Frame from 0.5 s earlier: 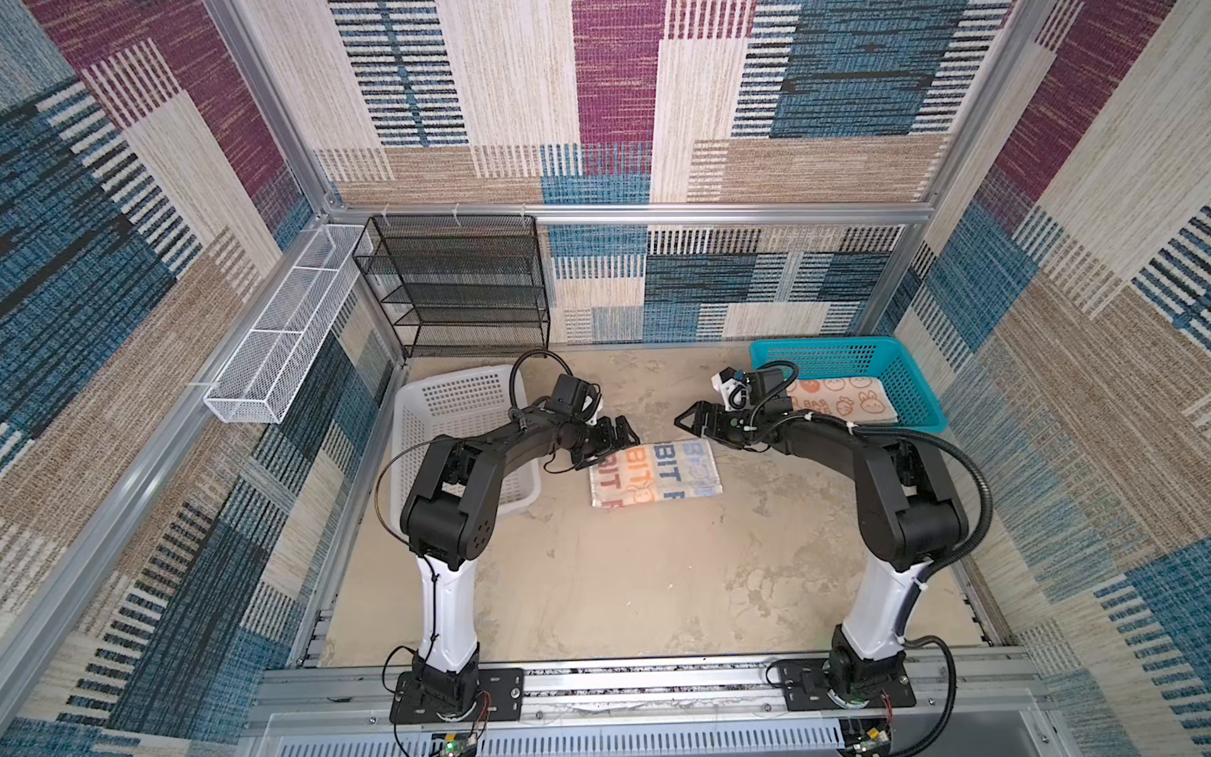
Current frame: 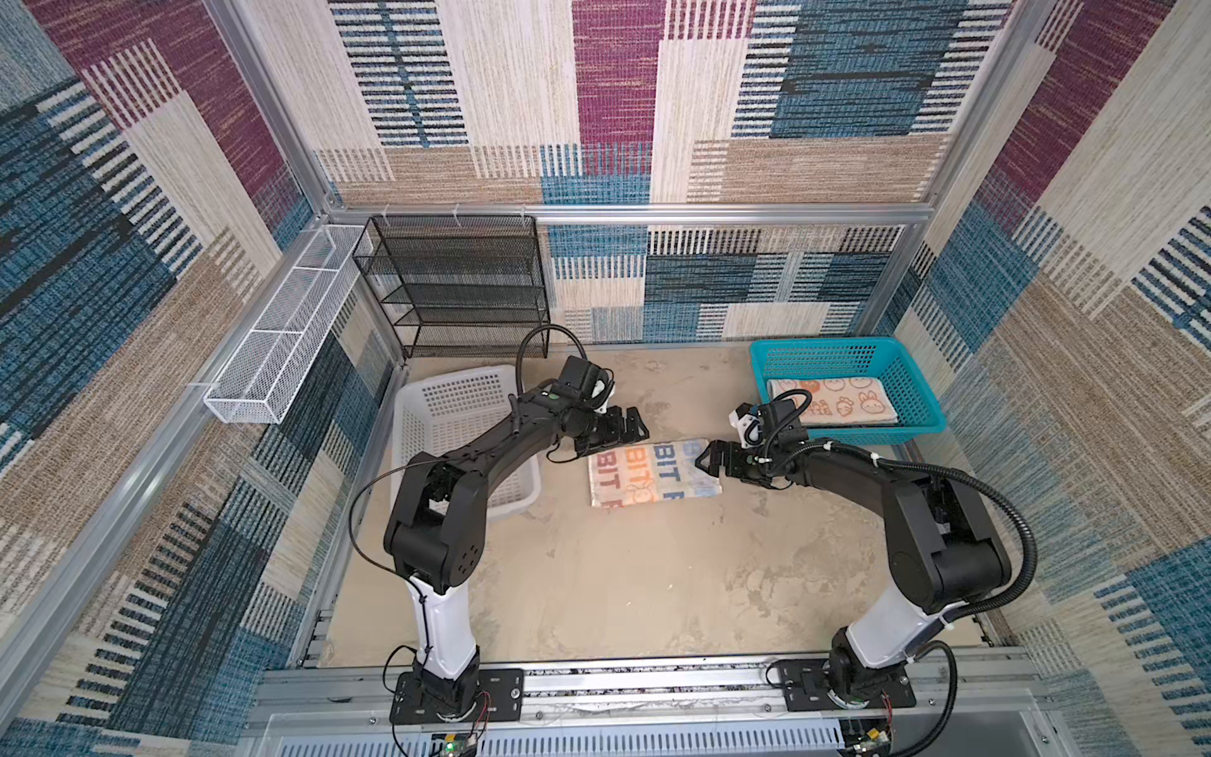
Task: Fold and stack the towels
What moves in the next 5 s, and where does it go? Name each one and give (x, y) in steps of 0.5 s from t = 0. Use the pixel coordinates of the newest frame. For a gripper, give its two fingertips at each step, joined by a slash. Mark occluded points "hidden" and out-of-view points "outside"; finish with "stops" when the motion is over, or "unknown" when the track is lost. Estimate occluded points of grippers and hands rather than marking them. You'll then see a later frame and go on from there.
folded towel with colourful letters: (655, 473) (658, 472) (660, 471) (669, 450) (678, 428) (710, 410) (747, 393) (778, 387) (803, 389) (817, 394) (827, 397)
robot's left gripper: (610, 446)/(648, 435) (628, 483)/(666, 473) (633, 484)/(667, 472) (631, 483)/(664, 471) (632, 432)/(667, 421) (645, 395)/(680, 383) (661, 390)/(695, 377) (664, 386)/(699, 373) (669, 382)/(704, 369) (666, 394)/(702, 381) (666, 395)/(701, 382)
robot's right gripper: (696, 463)/(731, 470) (689, 460)/(724, 466) (679, 468)/(706, 471) (691, 469)/(699, 471) (707, 421)/(710, 421) (749, 372)/(752, 373) (789, 371)/(793, 372) (825, 373)/(830, 373) (844, 379)/(848, 379) (862, 387)/(866, 387) (869, 390)/(873, 390)

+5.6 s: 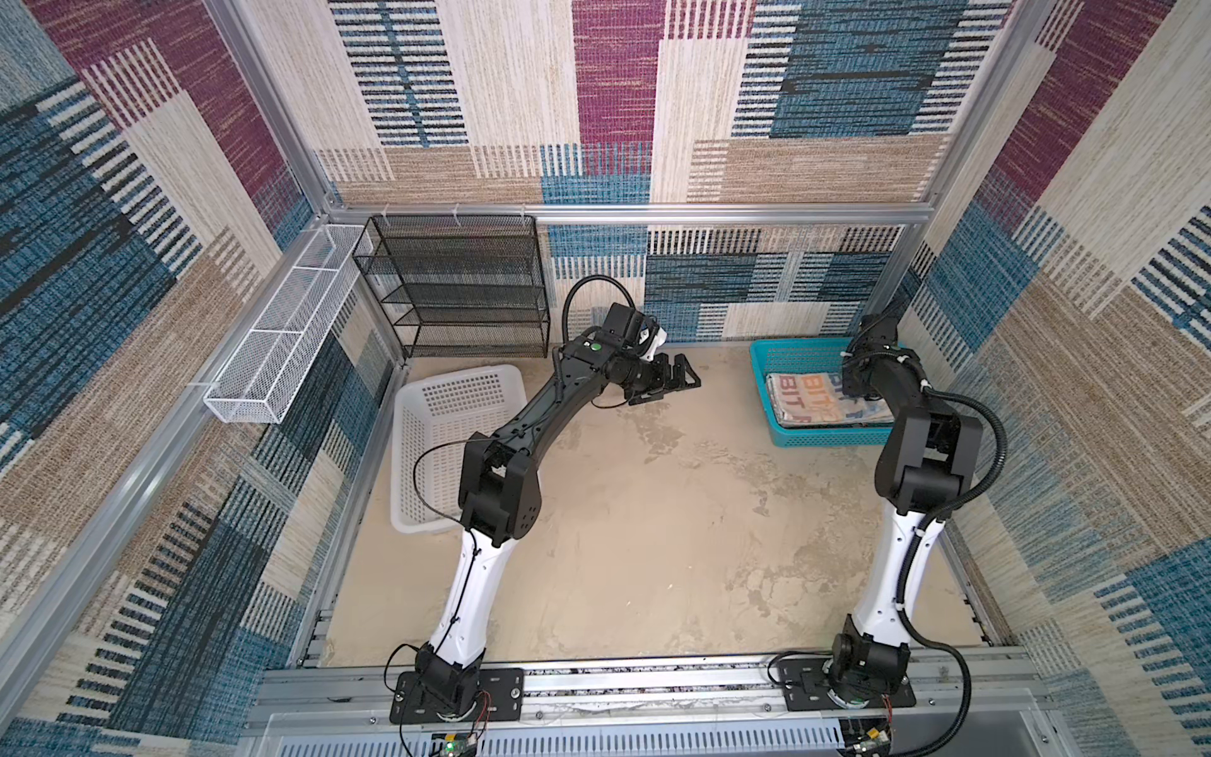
robot's left gripper: (665, 395)/(701, 383) (660, 398)/(697, 388) (647, 411)/(686, 402) (648, 411)/(687, 403) (573, 388)/(622, 392) (494, 487)/(545, 473) (465, 496)/(516, 476) (441, 484)/(491, 470) (430, 470)/(478, 457) (441, 462)/(487, 452) (447, 462)/(493, 454)
robot's right gripper: (862, 387)/(881, 386) (850, 364)/(901, 370) (838, 364)/(876, 383) (837, 373)/(870, 393) (828, 332)/(865, 348) (756, 403)/(791, 414) (748, 424)/(787, 432) (794, 434)/(843, 447) (796, 440)/(846, 450) (787, 445)/(836, 451) (787, 439)/(837, 444)

